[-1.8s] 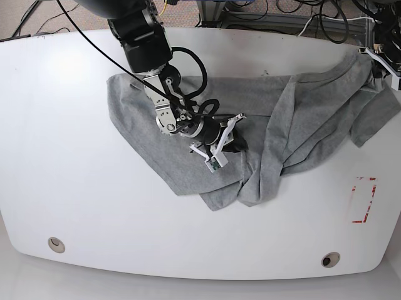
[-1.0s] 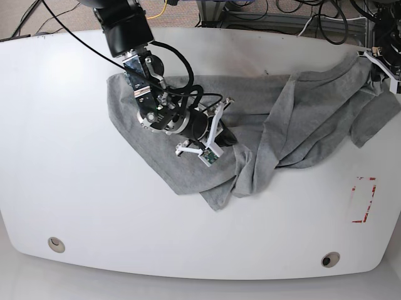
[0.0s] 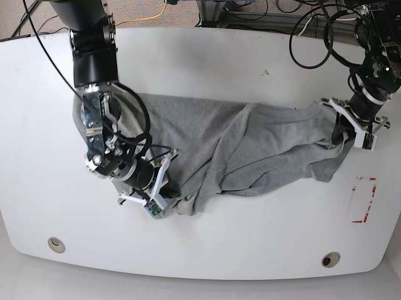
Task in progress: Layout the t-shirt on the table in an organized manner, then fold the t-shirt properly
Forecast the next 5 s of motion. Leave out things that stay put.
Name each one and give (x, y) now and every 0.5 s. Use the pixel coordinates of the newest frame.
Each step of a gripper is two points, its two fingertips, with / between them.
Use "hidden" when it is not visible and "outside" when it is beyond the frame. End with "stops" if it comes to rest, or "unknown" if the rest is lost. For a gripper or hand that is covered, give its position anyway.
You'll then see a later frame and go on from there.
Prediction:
grey t-shirt: (210, 146) (204, 172) (216, 217) (243, 249) (269, 281) (254, 255) (226, 178) (229, 152) (233, 146) (236, 141) (237, 139)
robot's left gripper: (337, 146)/(335, 145) (338, 185)/(336, 184) (372, 253)/(370, 253) outside outside outside (362, 177)/(360, 177) (354, 110)/(353, 110) (360, 95)/(359, 95) (366, 89)/(354, 87) (372, 92)/(353, 89)
robot's right gripper: (178, 194)/(177, 195) (159, 233)/(158, 233) (139, 277)/(138, 278) outside outside (82, 270)/(81, 270) (122, 161)/(121, 162) (137, 112)/(136, 112) (144, 97)/(131, 102) (156, 89)/(128, 103) (179, 86)/(150, 98)

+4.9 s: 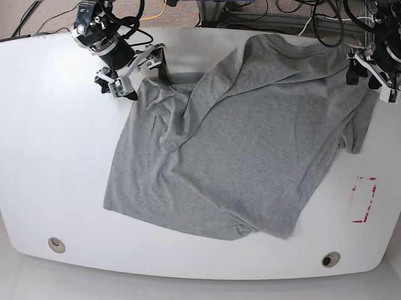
grey t-shirt: (237, 139) (237, 139) (237, 139) (238, 139) (239, 135) (228, 135) (206, 148) (191, 157) stops
robot's left gripper: (369, 91)/(351, 87) (390, 113)/(372, 112) (396, 127)/(377, 126) outside/(390, 134) outside/(391, 136) outside/(387, 136) (387, 139)/(368, 135) (372, 140)/(352, 135) (366, 142)/(347, 137) (359, 143)/(339, 137) (360, 153)/(340, 147)
robot's right gripper: (167, 87)/(138, 99) (218, 65)/(193, 83) (223, 69)/(201, 89) (226, 81)/(207, 98) (223, 81)/(222, 83) (183, 90)/(182, 92) (142, 139)/(141, 141) (124, 163)/(122, 166) (122, 161)/(102, 180) (107, 155)/(79, 161) (126, 115)/(99, 119)

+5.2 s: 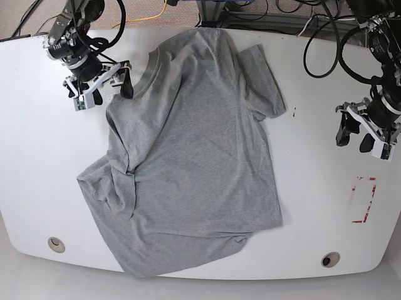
grey t-shirt: (188, 157) (188, 157) (188, 157) (188, 157) (188, 157) (188, 157) (184, 156) (181, 154) stops
robot's left gripper: (360, 154)/(340, 149) (360, 154)/(340, 149) (360, 154)/(340, 148) (361, 153)/(341, 148) (366, 150)/(346, 145) (360, 152)/(340, 146) (338, 173)/(317, 171) (306, 182)/(288, 182) (292, 190)/(276, 193) (288, 195)/(272, 201) (276, 195)/(261, 201)
robot's right gripper: (128, 103)/(102, 107) (134, 73)/(110, 77) (153, 53)/(129, 61) (180, 48)/(157, 58) (181, 59)/(161, 68) (165, 67)/(164, 67) (142, 58)/(141, 59) (140, 56)/(139, 56) (138, 52)/(137, 52) stops

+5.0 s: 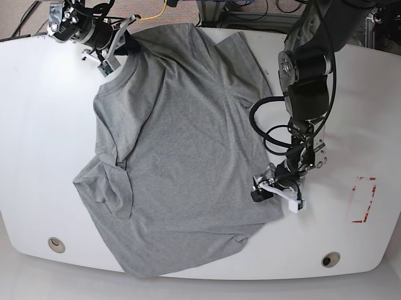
grey t-shirt: (179, 152) (182, 156) (184, 160) (203, 162) (217, 150) (219, 143) stops
robot's left gripper: (276, 195)/(261, 201) (262, 194)/(256, 196) (275, 192)/(274, 192) (311, 169)/(310, 169) (329, 130)/(329, 130) (298, 105)/(298, 105) (293, 105)/(286, 105) (310, 112)/(295, 112) (352, 128)/(338, 129) (367, 147)/(355, 151) (341, 146)/(330, 150)
robot's right gripper: (138, 53)/(137, 54) (138, 53)/(137, 54) (118, 66)/(116, 66) (92, 92)/(91, 92) (84, 111)/(83, 111) (89, 107)/(88, 107) (103, 85)/(97, 88) (106, 82)/(87, 89) (108, 83)/(90, 89) (112, 83)/(94, 89) (113, 84)/(95, 90)

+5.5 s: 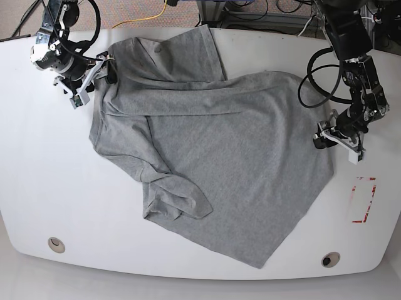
grey t-shirt: (219, 141) (219, 140) (220, 140) (222, 139) (225, 136) (227, 134) (219, 137) (219, 214) (201, 246) (155, 212) (134, 204)
robot's left gripper: (331, 143)/(320, 147) (321, 141)/(320, 141) (321, 141)/(320, 141) (324, 140)/(324, 140) (330, 138)/(330, 138) (335, 126)/(334, 126) (337, 159)/(337, 159) (361, 265)/(360, 265) outside outside (346, 224)/(337, 225)
robot's right gripper: (113, 84)/(94, 90) (113, 84)/(95, 91) (118, 77)/(99, 82) (120, 85)/(104, 86) (111, 87)/(110, 87) (104, 79)/(102, 79) (87, 110)/(85, 111) (57, 213)/(55, 214) (18, 280)/(16, 280) (40, 221)/(38, 222) (74, 159)/(72, 160)

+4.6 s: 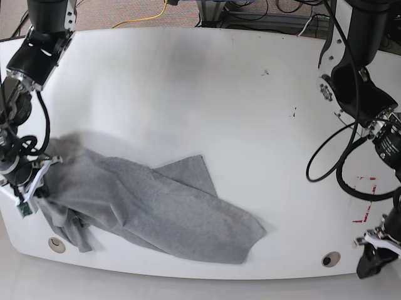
grey t-shirt: (145, 205) (132, 203) (132, 201) (132, 201) (132, 201) (132, 201) (132, 201) (132, 201) (148, 194) (185, 176) (204, 167)
robot's left gripper: (371, 293)/(369, 293) (337, 208)/(327, 210) (294, 176)/(285, 177) (253, 171)/(242, 173) (213, 170)/(197, 174) (211, 180)/(195, 184) (204, 182)/(188, 186) (198, 179)/(198, 179) (209, 180)/(208, 180) (290, 172)/(290, 173) (335, 146)/(335, 146)
robot's right gripper: (43, 206)/(41, 206) (75, 154)/(73, 154) (81, 139)/(79, 140) (85, 136)/(83, 137) (86, 134)/(84, 135) (86, 134)/(84, 135) (86, 134)/(85, 135) (87, 134)/(85, 135) (87, 134)/(85, 135) (93, 133)/(91, 134) (93, 133)/(91, 134)

